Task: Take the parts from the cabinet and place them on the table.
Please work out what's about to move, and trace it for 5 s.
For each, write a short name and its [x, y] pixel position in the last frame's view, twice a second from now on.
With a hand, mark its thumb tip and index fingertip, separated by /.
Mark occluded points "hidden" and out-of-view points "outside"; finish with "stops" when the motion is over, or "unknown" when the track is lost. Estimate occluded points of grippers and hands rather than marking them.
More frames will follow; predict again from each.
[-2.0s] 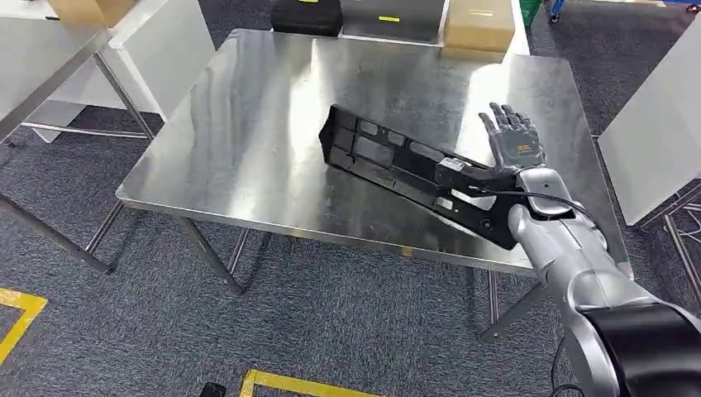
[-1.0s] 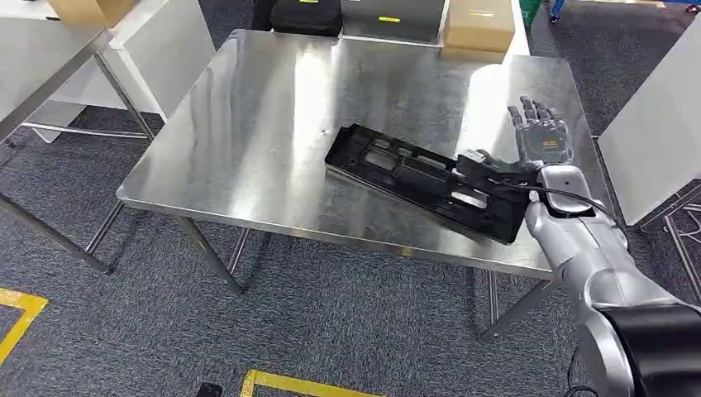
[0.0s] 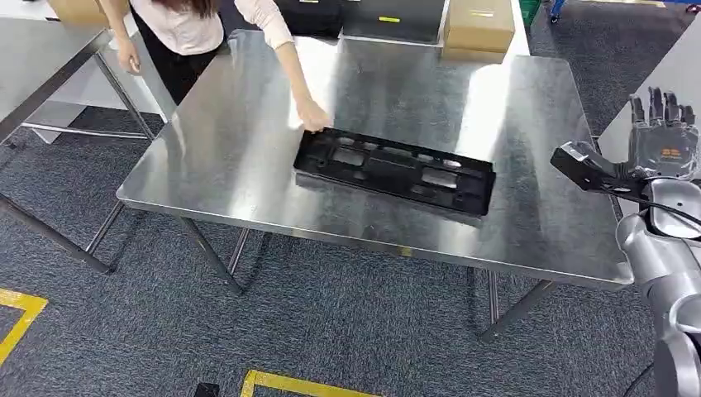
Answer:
black plastic license plate holder: [394, 171] [145, 121] hidden hidden hidden hidden hidden hidden hidden hidden hidden
human hand on the left: [139, 65]/[137, 73] [22, 107]/[48, 154] outside outside outside outside outside outside outside outside outside
human hand on the right: [308, 129]/[318, 133] [26, 68]/[42, 73] outside outside outside outside outside outside outside outside outside

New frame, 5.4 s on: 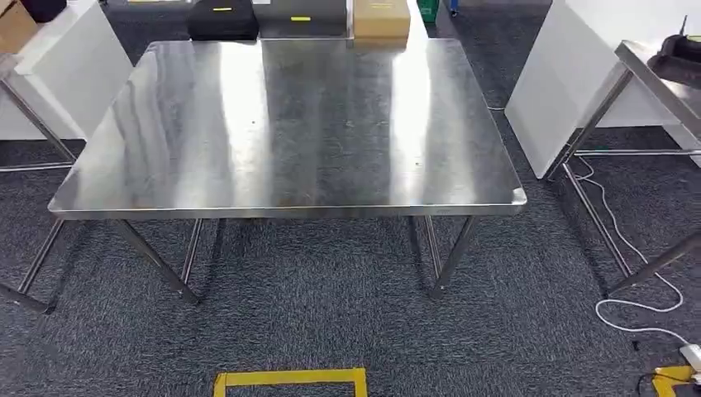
human hand on the left: outside outside outside outside [13, 208]/[5, 216] [66, 160]/[60, 171] [139, 98]/[134, 109] [196, 57]/[192, 67] [261, 27]/[256, 37] [317, 13]/[311, 24] outside

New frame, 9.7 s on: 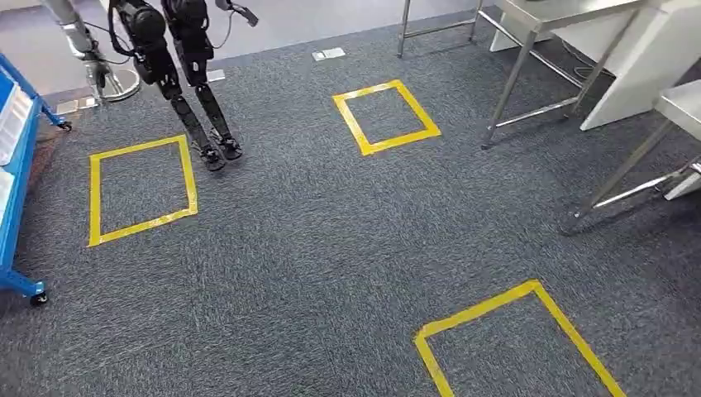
black plastic license plate holder: hidden hidden hidden hidden hidden [20, 143] [42, 134] [81, 120] [141, 101] [212, 79] [246, 75]

